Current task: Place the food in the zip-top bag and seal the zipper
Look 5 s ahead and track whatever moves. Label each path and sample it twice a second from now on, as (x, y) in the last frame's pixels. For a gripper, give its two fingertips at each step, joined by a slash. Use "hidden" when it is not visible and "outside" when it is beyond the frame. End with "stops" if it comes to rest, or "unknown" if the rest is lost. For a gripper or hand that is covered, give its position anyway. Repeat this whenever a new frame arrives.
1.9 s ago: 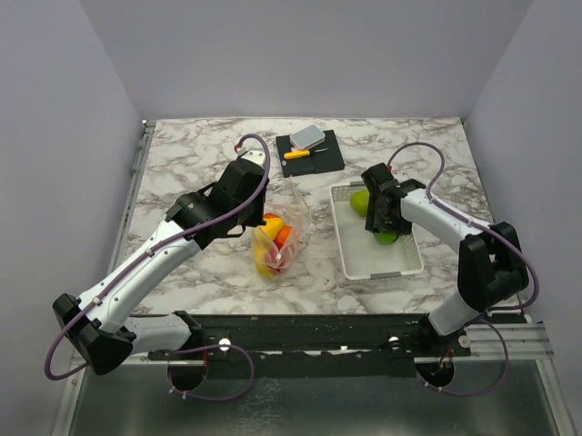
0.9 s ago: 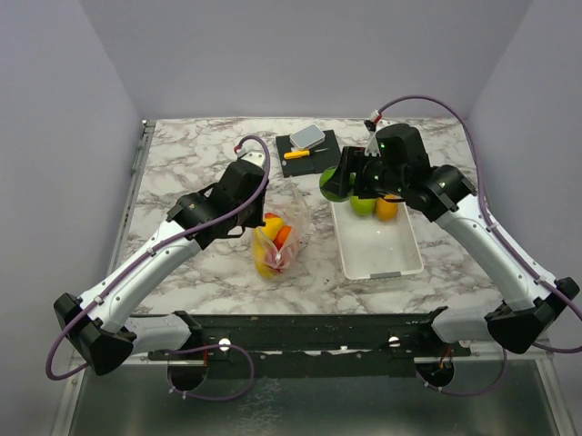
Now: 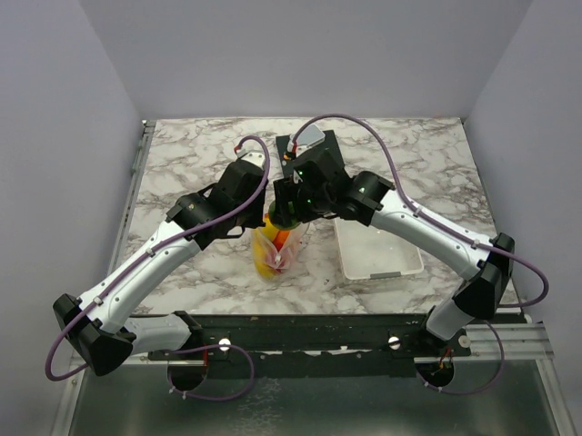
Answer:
green striped toy watermelon: (285, 214) (286, 220) (291, 224) stops
green toy pear: hidden hidden hidden hidden (362, 203) (362, 203) (362, 203) (362, 203) (361, 203) (361, 198) (361, 187)
robot's right gripper: (277, 220)/(299, 211) (272, 224)/(300, 213) (280, 211)/(311, 200) (310, 194)/(345, 189) (347, 194)/(382, 193) (355, 196)/(388, 199) (352, 199)/(383, 202) (350, 200)/(380, 203) (350, 202)/(375, 204) (353, 198)/(376, 201) (348, 186)/(371, 188)

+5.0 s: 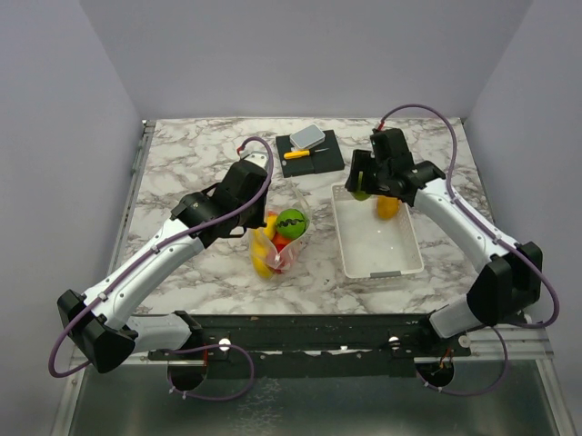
green toy pear: (361, 187) (319, 182) (289, 210) (283, 223) (276, 236) (272, 238) stops
robot's right gripper: (348, 186)/(372, 188) (308, 186)/(330, 180) (279, 215)/(300, 203) (272, 231)/(293, 218) (270, 240)/(297, 223) (283, 217)/(315, 203) (329, 204)/(365, 197) (360, 209)/(393, 206) (370, 204)/(401, 205) stops

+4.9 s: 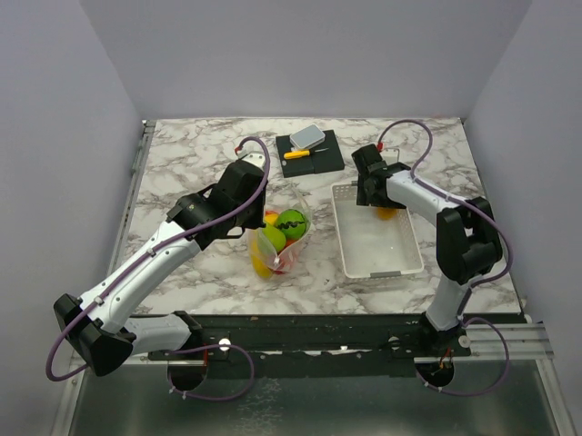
orange-yellow toy lemon: (387, 206) (386, 206) (385, 205) (383, 202) (354, 186) (319, 181) (295, 205) (293, 221) (293, 227) (291, 228) (293, 235)
robot's right gripper: (371, 203)/(400, 206) (374, 204)/(399, 206) (380, 204)/(397, 206) (380, 198)/(398, 200) (356, 171)/(375, 171) (311, 185)/(328, 178) (287, 214)/(304, 205) (284, 222)/(303, 212) (282, 217)/(310, 204) (298, 207)/(326, 197) (308, 232)/(331, 227)

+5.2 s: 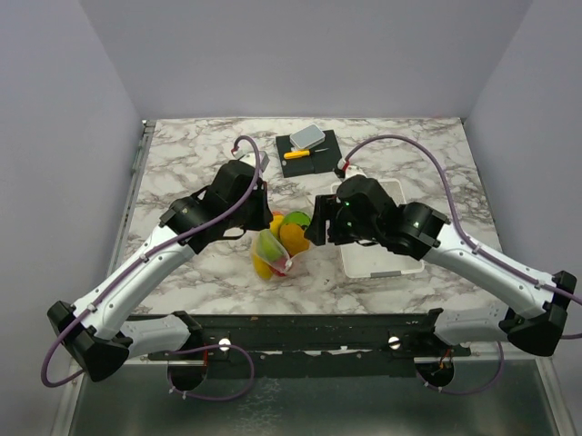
clear zip-top bag: (282, 238) (283, 238) (284, 238) (292, 230) (293, 240) (295, 227) (292, 235) (290, 234) (290, 239) stops
green striped toy watermelon: (296, 225) (297, 226) (297, 226) (305, 214) (306, 225) (306, 213) (301, 223) (297, 222) (294, 228) stops
green toy pear: (269, 246) (269, 246) (269, 246) (276, 242) (277, 250) (283, 236) (279, 245) (279, 244) (280, 251) stops
orange-yellow toy lemon: (294, 239) (295, 240) (295, 241) (303, 239) (307, 248) (308, 243) (304, 248) (303, 247) (302, 252) (303, 252) hidden
long yellow toy fruit: (262, 264) (262, 264) (262, 265) (284, 263) (286, 269) (298, 261) (289, 264) stops
yellow toy pepper: (275, 227) (276, 228) (276, 228) (278, 223) (280, 228) (284, 217) (279, 223) (277, 221) (276, 227) stops
red toy chili: (282, 266) (282, 266) (282, 266) (302, 260) (306, 266) (311, 255) (309, 260) (308, 259) (308, 261) (308, 261) hidden
robot's left gripper: (273, 217)/(273, 217) (272, 218)/(272, 218) (272, 218)/(272, 218) (259, 213)/(259, 213) (255, 223)/(255, 223) (265, 214)/(265, 214) (265, 230)/(265, 230) (268, 216)/(268, 216) (270, 229)/(270, 229) stops
robot's right gripper: (306, 233)/(328, 231) (313, 233)/(332, 234) (322, 238)/(323, 238) (323, 214)/(323, 214) (330, 225)/(330, 225) (319, 207)/(319, 207) (318, 225)/(318, 225) (309, 206)/(309, 206) (304, 217)/(305, 217) (293, 218)/(310, 212) (286, 252)/(307, 243)

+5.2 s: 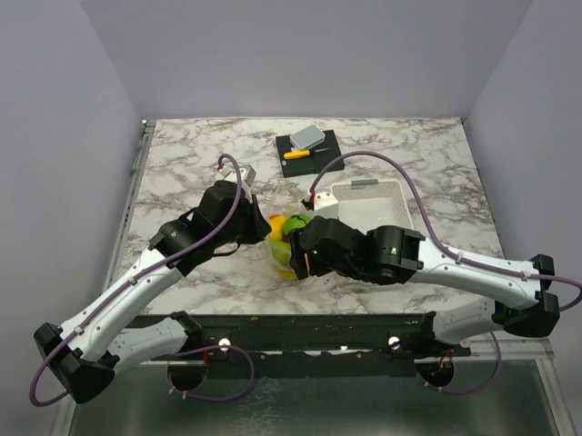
clear zip-top bag: (291, 239) (291, 239) (291, 239) (289, 242) (285, 257) (284, 273) (285, 290) (279, 307) (274, 318) (277, 317) (281, 315)
green striped toy watermelon: (297, 229) (297, 230) (297, 230) (296, 232) hidden hidden (282, 271) (273, 288) (265, 301) (266, 292) (269, 288)
green toy pear: (281, 253) (281, 253) (281, 253) (279, 254) (272, 265) (270, 281) (273, 305) (271, 324) (268, 336) (269, 330) (271, 326)
orange-yellow toy lemon: hidden hidden hidden hidden hidden (293, 277) (299, 291) (296, 304) (291, 312) (293, 307) (295, 304)
long yellow toy fruit: (288, 268) (288, 268) hidden hidden hidden (284, 306) (296, 327) (298, 343) (297, 353) (299, 345) (301, 344)
yellow toy pepper: (277, 228) (277, 228) (277, 228) (277, 229) (269, 244) (264, 263) (259, 290) (252, 311) (246, 325) (246, 322) (249, 316)
red toy chili: hidden hidden hidden hidden hidden (302, 294) (312, 308) (312, 320) (309, 328) (310, 321) (313, 318)
robot's left gripper: (271, 227)/(271, 227) (271, 228)/(271, 228) (271, 228)/(271, 228) (270, 231)/(270, 231) (263, 227)/(270, 228) (250, 204)/(262, 206) (258, 214)/(271, 227) (279, 240)/(283, 265) (286, 265)/(279, 293) (283, 276)/(273, 305) (286, 275)/(280, 299)
robot's right gripper: (291, 262)/(314, 253) (293, 272)/(317, 264) (292, 262)/(310, 257) (296, 257)/(298, 257) (288, 252)/(290, 251) (290, 261)/(292, 260) (293, 275)/(294, 274) (294, 295)/(294, 293) (284, 301)/(284, 299) (285, 293)/(285, 291) (285, 289)/(285, 287)

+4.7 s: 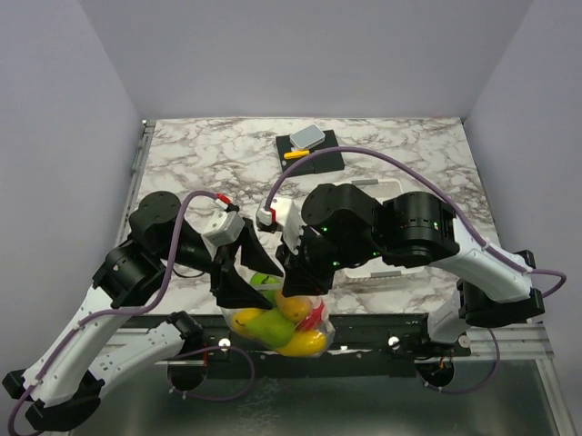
clear zip-top bag: (278, 316) (283, 314) (286, 304) (285, 296) stops
green toy pear: (270, 328) (271, 325) (277, 316) (279, 308) stops
orange-yellow toy lemon: (294, 304) (296, 303) (299, 296) (298, 284) (295, 279) stops
long yellow toy fruit: (300, 342) (302, 344) (309, 330) (311, 318) (314, 316) (313, 311) (315, 312) stops
yellow toy pepper: (246, 321) (250, 313) stops
red toy chili: (311, 319) (314, 318) (319, 306) (316, 299) stops
robot's left gripper: (284, 278)/(275, 304) (286, 276)/(282, 293) (285, 283)/(285, 283) (287, 271)/(287, 271) (283, 268)/(283, 268) stops
robot's right gripper: (285, 291)/(285, 289) (284, 288)/(285, 286) (285, 283)/(287, 279) (299, 285)/(310, 260) (294, 280)/(304, 255) (285, 268)/(292, 250) (283, 272)/(290, 253) (283, 268)/(287, 254) (283, 267)/(286, 255) (282, 266)/(286, 254) (282, 262)/(282, 262)

